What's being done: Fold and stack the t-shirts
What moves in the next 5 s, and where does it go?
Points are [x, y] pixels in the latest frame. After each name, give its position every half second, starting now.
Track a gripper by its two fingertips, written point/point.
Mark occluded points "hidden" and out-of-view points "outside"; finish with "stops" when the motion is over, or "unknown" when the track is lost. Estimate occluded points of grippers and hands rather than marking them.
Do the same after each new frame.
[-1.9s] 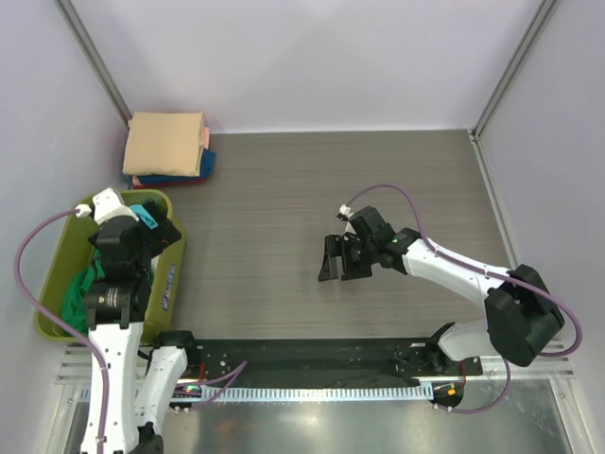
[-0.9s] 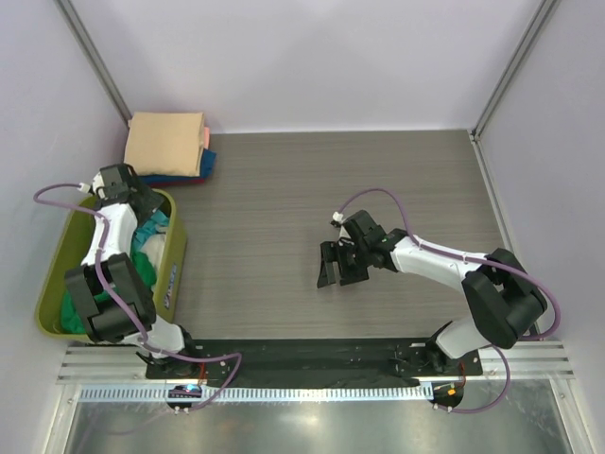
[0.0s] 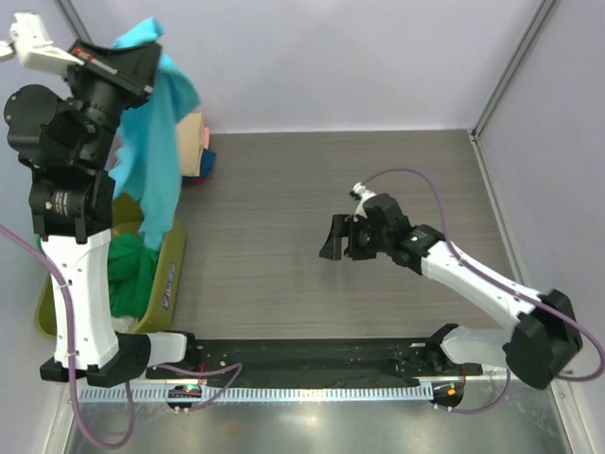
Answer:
turquoise t-shirt: [151, 132] [211, 177] [270, 221] [271, 221] [268, 221] [268, 218] [275, 208] [282, 210] [292, 220] [303, 232] [306, 235]
robot's left gripper: [161, 44]/[161, 44] [274, 188]/[300, 181] [244, 226]/[272, 220] [232, 245]/[261, 238] [221, 262]/[250, 252] [225, 255]/[246, 247] [240, 217]/[240, 217] [225, 148]/[233, 144] [237, 237]/[262, 232] [220, 281]/[244, 273] [228, 278]/[243, 271]
robot's right gripper: [321, 253]/[343, 251] [365, 233]/[395, 240] [332, 236]/[361, 241] [341, 202]/[363, 209] [335, 195]/[349, 200] [344, 198]/[344, 198] [354, 202]/[354, 202] [407, 161]/[407, 161] [413, 212]/[413, 212] [408, 209]/[408, 209] [405, 215]/[405, 215]

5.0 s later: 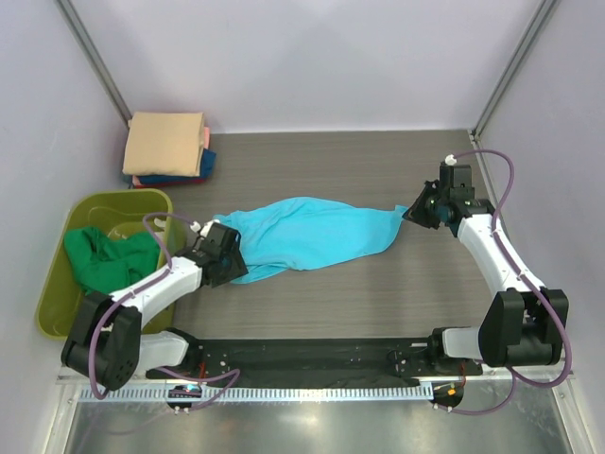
turquoise t-shirt: [306, 235] [306, 235] [304, 229] [312, 225] [310, 232] [332, 217] [332, 206] [332, 205] [334, 214] stops
robot's left gripper: [228, 278]/[243, 271] [241, 272]/[243, 271] [228, 229]/[228, 229] [161, 181]/[161, 181] [185, 70]/[185, 70] [241, 185]/[264, 173] [264, 209]/[287, 202] [272, 229]/[296, 224] [242, 221]/[269, 219] [265, 287]/[290, 289] [293, 305]/[320, 311]
robot's right gripper: [405, 215]/[405, 215] [405, 216]/[405, 216] [411, 205]/[411, 205] [483, 175]/[483, 175] [503, 118]/[503, 118] [408, 175]/[436, 190] [390, 195]/[416, 210] [389, 200]/[413, 215] [398, 233]/[420, 253] [409, 208]/[434, 229] [409, 229]/[435, 249]

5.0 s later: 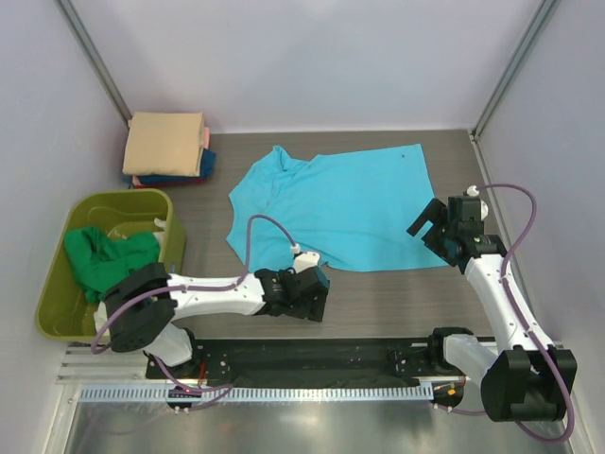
turquoise t-shirt: [335, 215] [335, 215] [336, 213] [336, 214] [336, 214] [338, 215] [337, 209] [335, 204] stops
robot's left gripper: [294, 305]/[320, 311] [305, 300]/[306, 301] [279, 297]/[279, 297] [273, 300]/[273, 300] [268, 298]/[268, 298] [264, 272]/[264, 272] [252, 215]/[252, 215] [249, 167]/[265, 170] [233, 226]/[255, 222] [236, 257]/[258, 247] [248, 238]/[248, 238]
robot's right gripper: [409, 230]/[435, 250] [410, 236]/[436, 256] [442, 261]/[458, 288] [445, 253]/[454, 270] [445, 258]/[445, 258] [451, 250]/[451, 250] [447, 221]/[447, 221] [431, 179]/[441, 200] [443, 203]/[458, 227] [434, 225]/[445, 243] [437, 228]/[437, 228]

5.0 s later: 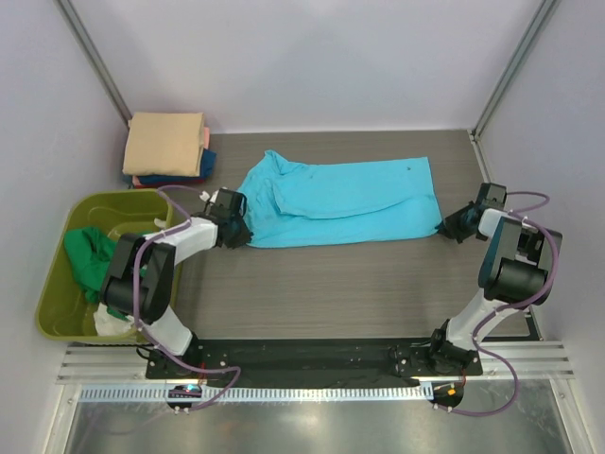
turquoise t-shirt: [337, 202] [333, 202] [325, 235] [322, 241] [321, 242] [321, 242] [321, 242] [321, 241] [320, 233] [320, 231] [319, 239]
robot's left gripper: [247, 240]/[249, 239] [235, 209]/[235, 209] [227, 269]/[229, 267] [218, 253]/[230, 244] [252, 172]/[265, 166] [265, 172]/[275, 168] [272, 173]/[272, 173] [266, 164]/[266, 164] [251, 146]/[251, 146] [240, 167]/[240, 167] [233, 201]/[233, 201]
robot's right gripper: [437, 229]/[437, 229] [450, 209]/[450, 209] [442, 262]/[443, 265] [440, 223]/[453, 248] [414, 168]/[434, 185] [407, 178]/[428, 193] [408, 181]/[423, 190] [411, 189]/[411, 189] [419, 179]/[419, 179] [427, 190]/[427, 190] [428, 197]/[428, 197]

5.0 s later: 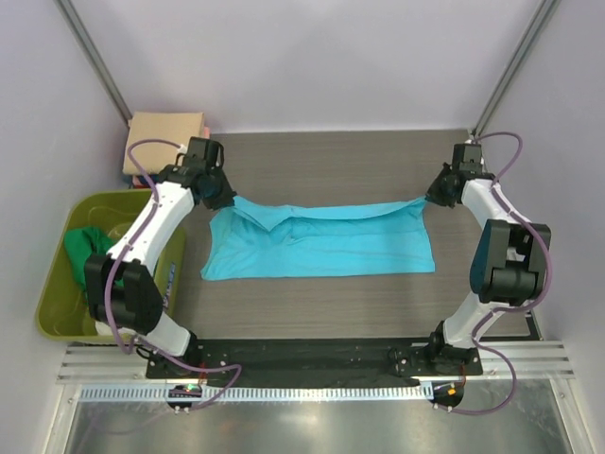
turquoise t-shirt: [319, 239] [319, 244] [319, 241] [308, 246] [298, 247] [295, 246] [296, 236] [303, 227] stops
robot's left gripper: [233, 203]/[233, 203] [224, 260]/[239, 251] [245, 254]/[258, 248] [275, 198]/[288, 192] [289, 143]/[317, 137] [247, 230]/[275, 222] [271, 279]/[296, 270] [268, 278]/[293, 271] [256, 282]/[281, 274] [252, 312]/[275, 303] [265, 315]/[280, 307]
robot's right gripper: [428, 198]/[428, 198] [423, 205]/[447, 222] [380, 217]/[402, 227] [317, 271]/[339, 276] [308, 226]/[337, 230] [311, 189]/[336, 193] [297, 172]/[320, 174] [298, 163]/[321, 167] [322, 188]/[348, 193] [339, 303]/[357, 305] [333, 308]/[341, 309]

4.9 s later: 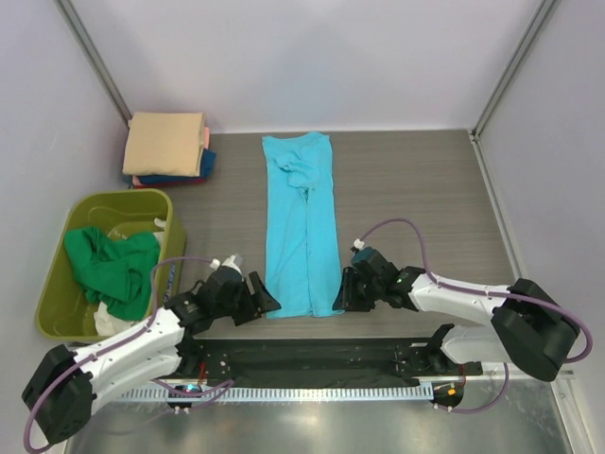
turquoise t-shirt: [303, 227] [303, 228] [304, 225] [304, 209] [303, 199] stops
robot's left gripper: [262, 314]/[279, 306] [272, 315]/[273, 314] [279, 307]/[279, 307] [279, 251]/[279, 251] [273, 213]/[273, 213] [273, 201]/[275, 200] [261, 189]/[278, 181] [261, 258]/[277, 251] [265, 259]/[278, 253] [271, 253]/[277, 250] [275, 251]/[275, 251]
robot's right gripper: [334, 308]/[341, 309] [338, 311]/[339, 311] [344, 315]/[344, 315] [338, 247]/[338, 247] [335, 209]/[335, 209] [329, 197]/[334, 198] [334, 177]/[355, 184] [339, 251]/[355, 256] [334, 246]/[345, 251] [335, 247]/[343, 250] [339, 250]/[339, 250]

